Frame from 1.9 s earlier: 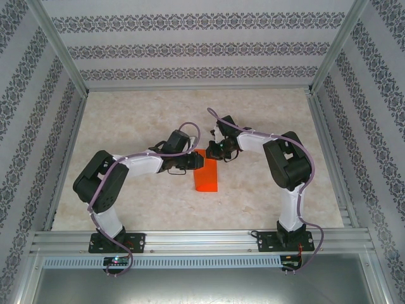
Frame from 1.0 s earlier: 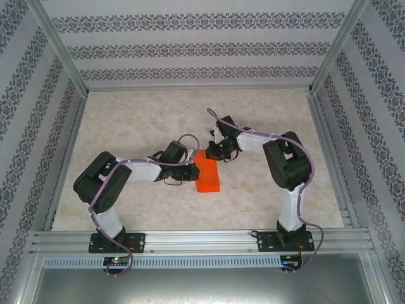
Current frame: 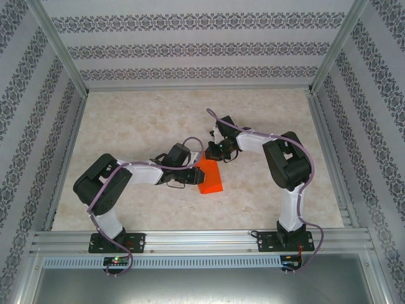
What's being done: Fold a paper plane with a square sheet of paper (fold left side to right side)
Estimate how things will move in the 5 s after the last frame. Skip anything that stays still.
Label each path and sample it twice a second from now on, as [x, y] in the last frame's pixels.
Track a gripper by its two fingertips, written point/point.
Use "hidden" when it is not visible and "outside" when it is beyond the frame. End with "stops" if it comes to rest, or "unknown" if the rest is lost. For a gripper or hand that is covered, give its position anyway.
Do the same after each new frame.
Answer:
robot's left gripper: [203, 179]/[205, 179] [205, 181]/[206, 182] [205, 187]/[207, 187] [205, 191]/[207, 192] [202, 196]/[204, 197] [195, 182]/[198, 182] [195, 165]/[198, 164] [202, 155]/[205, 154] stops
robot's right gripper: [207, 159]/[207, 159] [207, 159]/[207, 159] [207, 159]/[208, 159] [207, 159]/[208, 159] [207, 160]/[208, 160] [211, 159]/[211, 159] [214, 146]/[221, 148] [233, 163]/[248, 167] [231, 173]/[241, 177] [220, 178]/[228, 182] [216, 185]/[224, 189]

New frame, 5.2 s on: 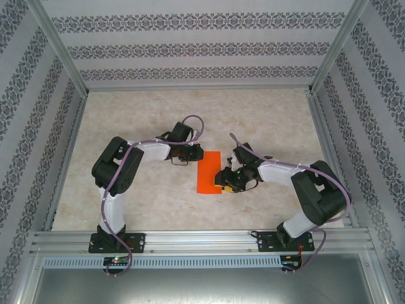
robot's left gripper: [201, 157]/[203, 157] [201, 157]/[203, 157] [201, 157]/[203, 157] [201, 157]/[203, 157] [201, 157]/[203, 157] [186, 145]/[196, 147] [202, 184]/[214, 194] [210, 185]/[223, 197] [206, 182]/[217, 192] [211, 186]/[213, 187] [211, 186]/[211, 186]
robot's right gripper: [215, 185]/[222, 189] [214, 185]/[221, 189] [210, 182]/[218, 186] [208, 176]/[217, 181] [207, 166]/[215, 170] [211, 164]/[217, 168] [210, 158]/[216, 162] [210, 158]/[216, 162] [210, 159]/[216, 163] [210, 159]/[216, 163] [212, 146]/[221, 152]

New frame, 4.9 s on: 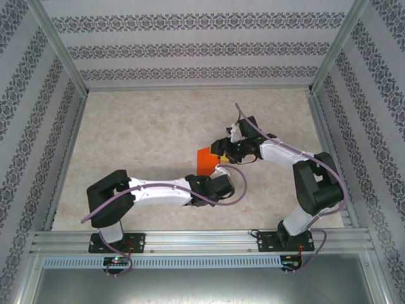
robot's left gripper: [211, 187]/[211, 187] [206, 180]/[206, 181] [201, 178]/[202, 179] stops
robot's right gripper: [210, 153]/[218, 158] [226, 149]/[231, 151] [218, 181]/[218, 181] [218, 191]/[218, 191] [218, 192]/[219, 192] [219, 192]/[219, 192] [219, 192]/[219, 192] [219, 192]/[219, 192] [219, 192]/[219, 192] [219, 191]/[219, 191] [214, 177]/[214, 177]

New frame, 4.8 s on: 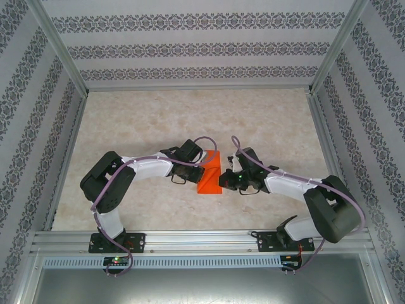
robot's left gripper: [199, 177]/[200, 177] [199, 177]/[200, 177] [199, 177]/[199, 177] [199, 177]/[199, 177] [199, 177]/[200, 177] [197, 168]/[201, 170] [204, 183]/[207, 183] [205, 187]/[208, 187] [203, 189]/[206, 189] [202, 190]/[204, 191] [195, 196]/[197, 196]
robot's right gripper: [218, 184]/[219, 184] [208, 170]/[208, 170] [207, 173]/[207, 173] stops

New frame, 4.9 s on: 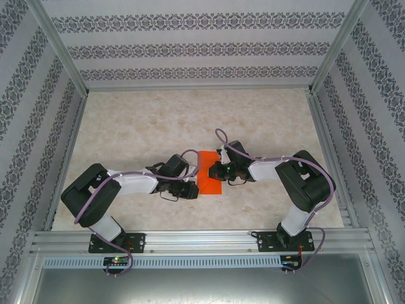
robot's left gripper: [196, 195]/[198, 196] [202, 186]/[204, 187] [200, 191]/[202, 191] [200, 191]/[202, 191] [201, 191]/[202, 191] stops
robot's right gripper: [209, 175]/[209, 175] [209, 175]/[209, 175] [210, 175]/[210, 175] [209, 177]/[209, 177] [206, 183]/[206, 183] [207, 182]/[207, 182] [214, 177]/[214, 177] [222, 171]/[223, 171] [226, 164]/[226, 164] [218, 172]/[218, 172] [226, 168]/[226, 168]

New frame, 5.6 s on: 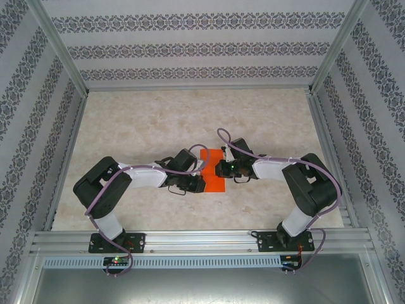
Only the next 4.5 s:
orange sheet of paper: [213, 170] [213, 170] [213, 171] [214, 171] [214, 170] [214, 170] [213, 170] [213, 169] [213, 168] [222, 127]
robot's left gripper: [203, 189]/[204, 189] [211, 181]/[213, 181] [209, 185]/[210, 185] [200, 193]/[201, 193] [194, 173]/[202, 174] [204, 170]/[210, 170] [203, 169]/[204, 169] [203, 168]/[203, 168] [198, 165]/[205, 165] [185, 142]/[197, 139]
robot's right gripper: [216, 172]/[217, 172] [217, 172]/[217, 172] [217, 173]/[217, 173] [218, 172]/[218, 172] [226, 156]/[235, 158] [232, 155]/[246, 160] [228, 159]/[241, 165] [211, 166]/[220, 170] [210, 171]/[210, 171] [224, 134]/[224, 134]

